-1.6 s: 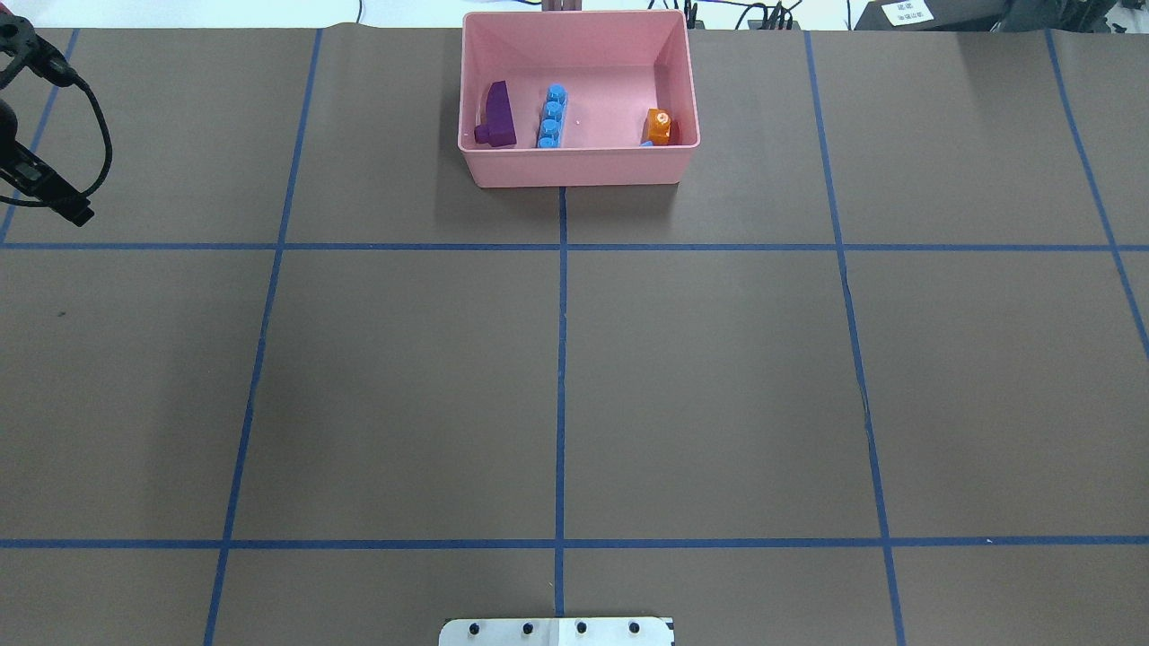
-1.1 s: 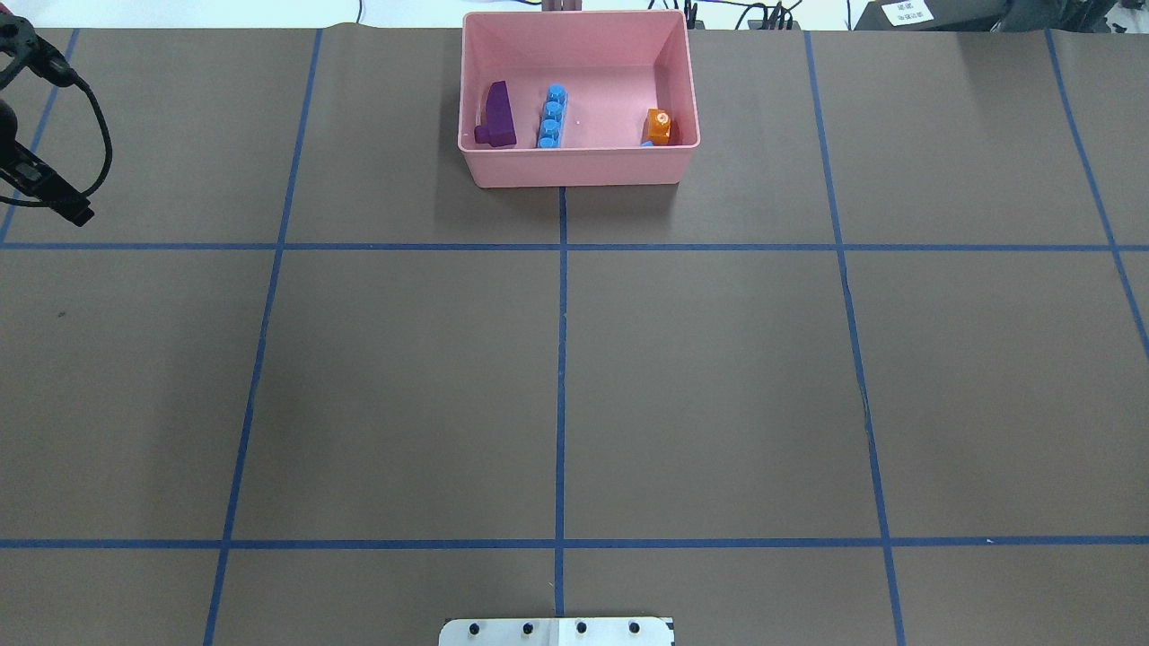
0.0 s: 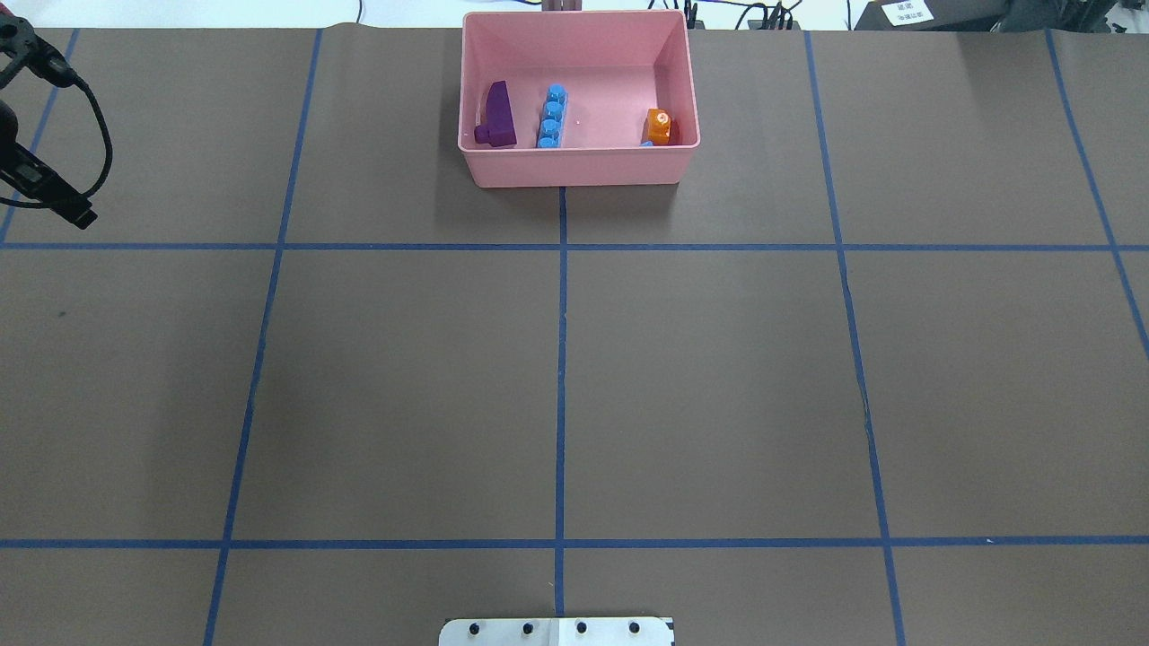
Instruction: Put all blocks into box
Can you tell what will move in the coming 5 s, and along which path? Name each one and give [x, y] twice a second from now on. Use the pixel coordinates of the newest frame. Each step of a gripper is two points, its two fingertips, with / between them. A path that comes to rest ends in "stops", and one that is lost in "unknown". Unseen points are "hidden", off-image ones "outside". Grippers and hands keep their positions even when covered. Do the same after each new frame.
green block: hidden hidden hidden hidden hidden [914, 144] [782, 98] [669, 69] [610, 70] [580, 84] [612, 131]
robot's left gripper: [27, 178]/[86, 220] [29, 180]/[88, 221] [24, 178]/[84, 219] outside/[15, 207] outside outside outside outside outside stops
robot's right gripper: outside outside outside outside [1098, 211]/[1124, 204] [921, 139]/[950, 134] [765, 80]/[794, 77] [657, 50]/[684, 51] [589, 46]/[614, 48] [568, 63]/[593, 65] [559, 57]/[624, 62]

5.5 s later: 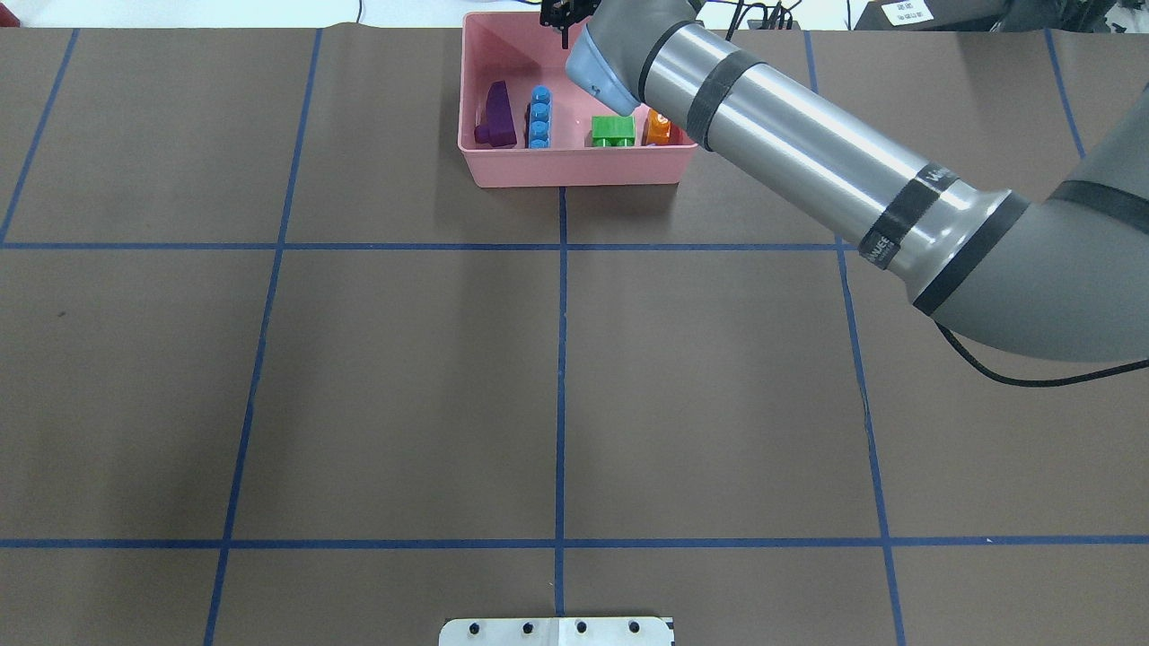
robot's right gripper: [599, 31]/[670, 31] [749, 35]/[821, 36] [972, 100]/[1044, 90] outside outside outside outside outside stops

